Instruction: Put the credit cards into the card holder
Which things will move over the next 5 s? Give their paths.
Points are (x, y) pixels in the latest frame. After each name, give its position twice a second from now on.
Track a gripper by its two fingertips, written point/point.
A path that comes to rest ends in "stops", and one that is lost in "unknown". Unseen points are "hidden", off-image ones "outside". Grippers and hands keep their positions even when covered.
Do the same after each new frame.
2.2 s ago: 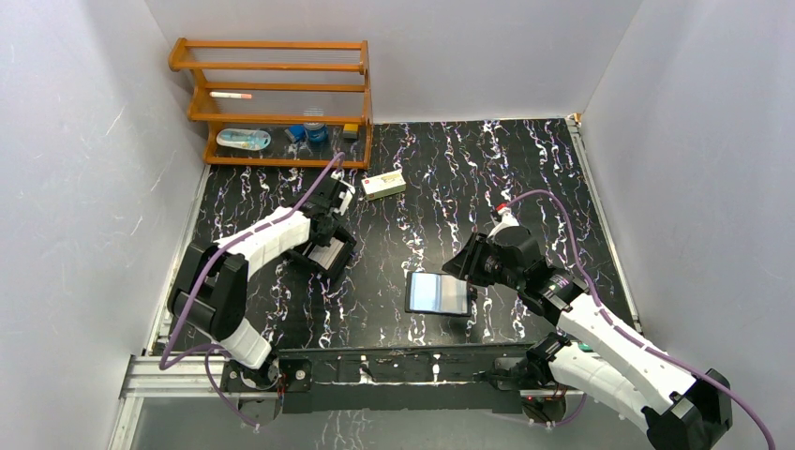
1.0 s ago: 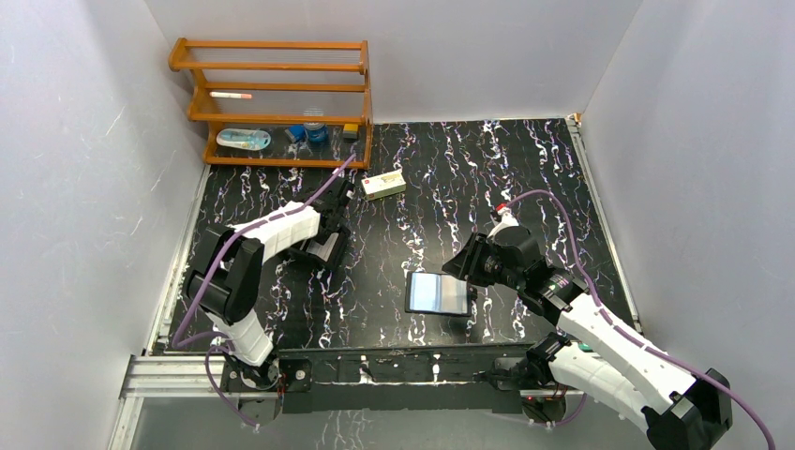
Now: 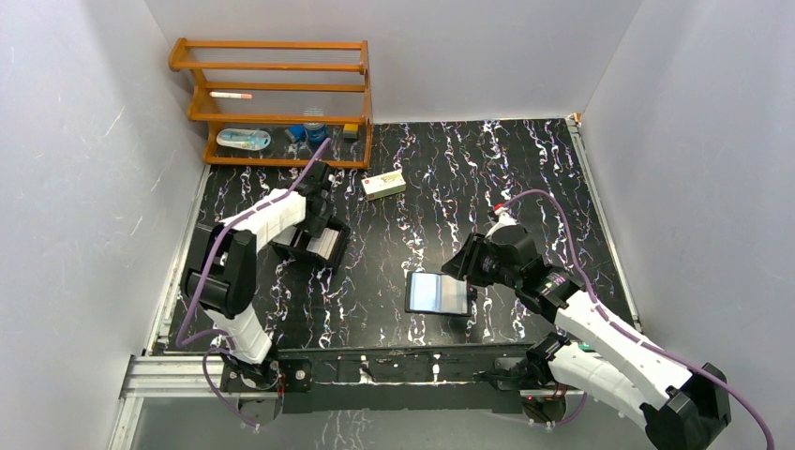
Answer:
black card box: (311, 240) (312, 239) (328, 246) (343, 253) stops
robot's left gripper: (275, 217)/(304, 231) (267, 225)/(299, 235) (286, 229)/(309, 236) (310, 234)/(328, 244) (311, 234)/(330, 244) (309, 232)/(332, 244) (310, 228)/(333, 241) stops

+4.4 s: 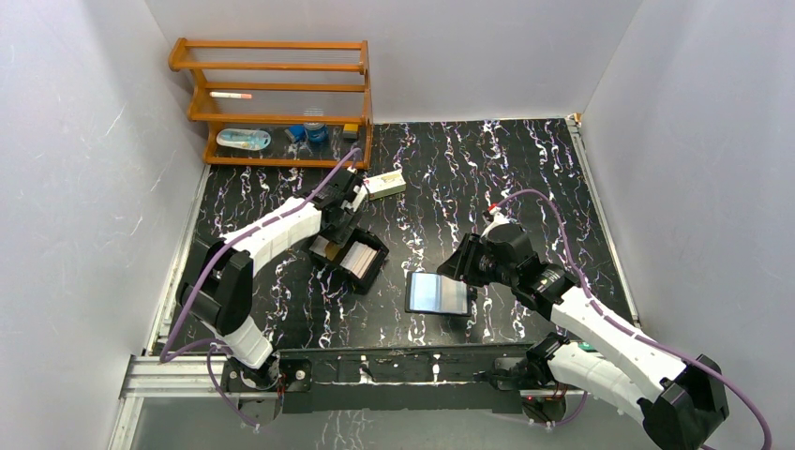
gold credit card: (334, 247) (335, 248) (335, 249) (337, 249) (338, 250) (342, 251) (347, 254) stops
robot's left gripper: (315, 228)/(334, 240) (315, 228)/(335, 241) (316, 228)/(335, 241) (324, 233)/(333, 239) (323, 235)/(334, 243) (325, 240)/(339, 248) (333, 238)/(353, 249) (344, 243)/(361, 252) (339, 244)/(350, 250) (333, 240)/(341, 245) (335, 242)/(340, 244)
robot's right gripper: (439, 268)/(449, 271) (438, 267)/(448, 270) (438, 268)/(448, 270) (437, 268)/(447, 271) (437, 268)/(447, 271) (437, 268)/(447, 271) (424, 265)/(433, 268) stops

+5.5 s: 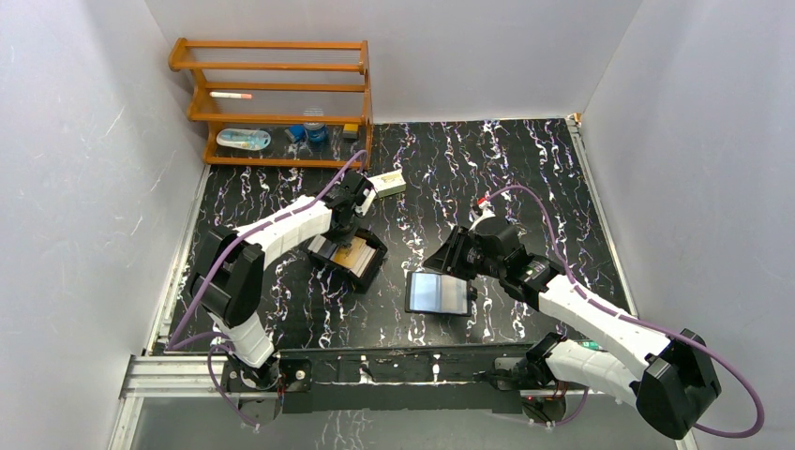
robot's left gripper: (332, 240)/(339, 243) (330, 238)/(337, 242) (329, 237)/(334, 240) (328, 237)/(333, 240) (322, 233)/(327, 236) (317, 230)/(321, 233) (319, 236)/(323, 238) (320, 240)/(321, 241) (327, 209)/(329, 210) (364, 213)/(366, 213) (396, 234)/(396, 234)
robot's right gripper: (425, 262)/(434, 266) (426, 262)/(434, 265) (426, 262)/(435, 265) (426, 262)/(435, 265) (426, 262)/(435, 265) (426, 262)/(436, 265) (426, 262)/(436, 265) (427, 262)/(437, 266) (429, 261)/(439, 265) (415, 243)/(421, 246) (405, 221)/(408, 224)

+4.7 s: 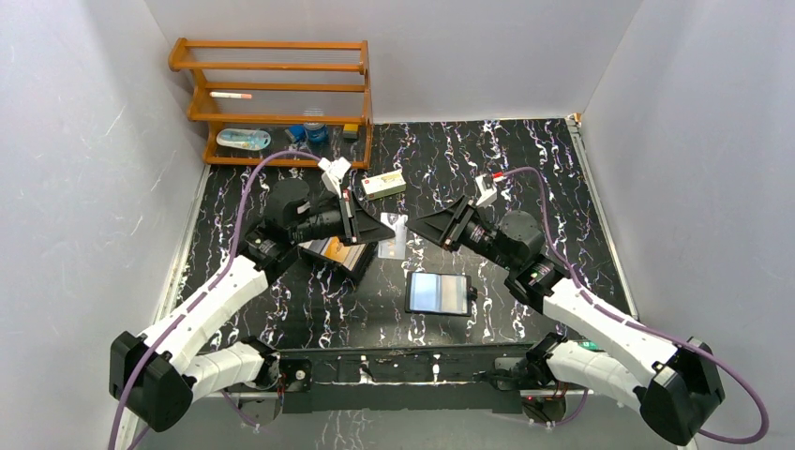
silver credit card: (393, 236) (394, 237) (404, 247) (427, 268) (447, 285) (451, 291) (449, 292) (448, 292) (450, 292) (448, 289) (446, 286)
robot's left gripper: (394, 232)/(395, 231) (397, 234)/(398, 233) (383, 231)/(395, 231) (378, 258)/(389, 259) (402, 291)/(408, 292) (409, 299)/(412, 300) stops
robot's right gripper: (407, 221)/(410, 224) (405, 223)/(406, 224) (412, 229)/(412, 229) (434, 259)/(434, 259) (457, 269)/(457, 269) stops

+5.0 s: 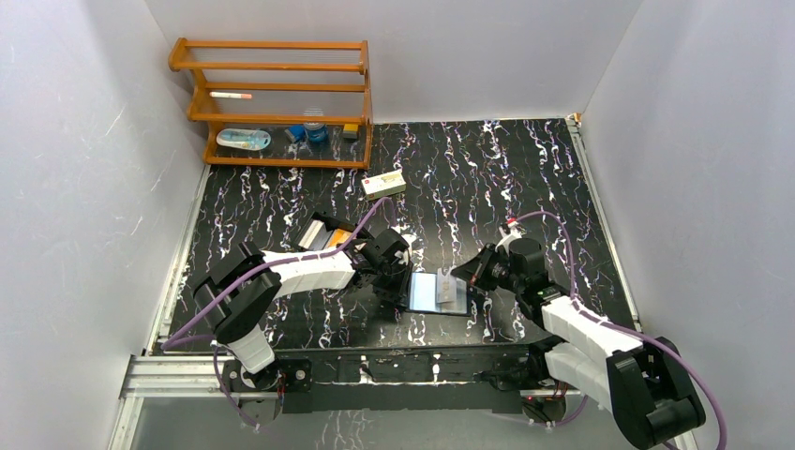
silver credit card: (446, 286) (445, 292) (444, 292) (441, 292) (441, 291) (440, 291) (438, 291) (437, 291) (436, 291) stops
robot's right gripper: (453, 270)/(453, 270) (453, 277)/(453, 277) (450, 278)/(450, 278) (447, 281)/(447, 281) (448, 277)/(448, 277) (448, 277)/(448, 277) (445, 278)/(445, 278) (443, 275)/(449, 278) (445, 274)/(452, 277) (431, 282)/(436, 284) (432, 281)/(438, 283)

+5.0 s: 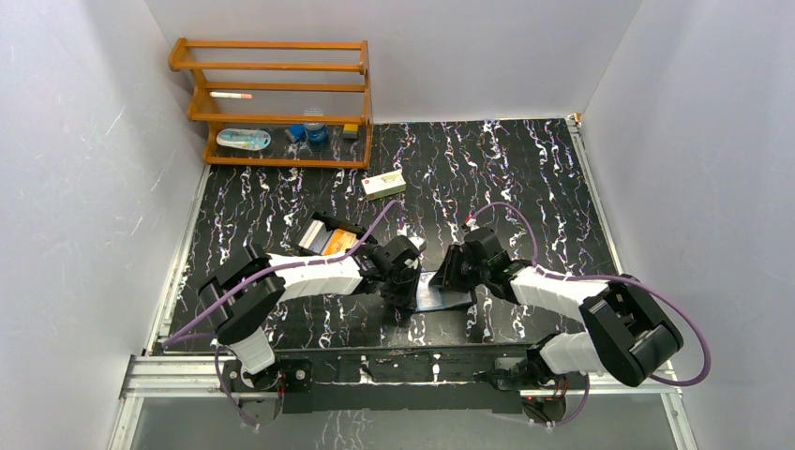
robot's left gripper: (409, 303)/(415, 305) (400, 283)/(415, 288) (352, 237)/(371, 244) (328, 235)/(350, 242) (328, 242)/(351, 248) (330, 244)/(351, 249) (328, 244)/(349, 250) (328, 244)/(350, 251) (330, 244)/(348, 250) (326, 243)/(344, 249) (340, 233)/(358, 237)
robot's right gripper: (430, 282)/(437, 284) (438, 268)/(448, 270) (440, 267)/(452, 269) (441, 265)/(451, 267) (441, 265)/(451, 266) (442, 264)/(452, 265) (442, 264)/(452, 265) (441, 264)/(451, 265) (441, 264)/(451, 265) (439, 263)/(449, 265) (418, 243)/(425, 247)

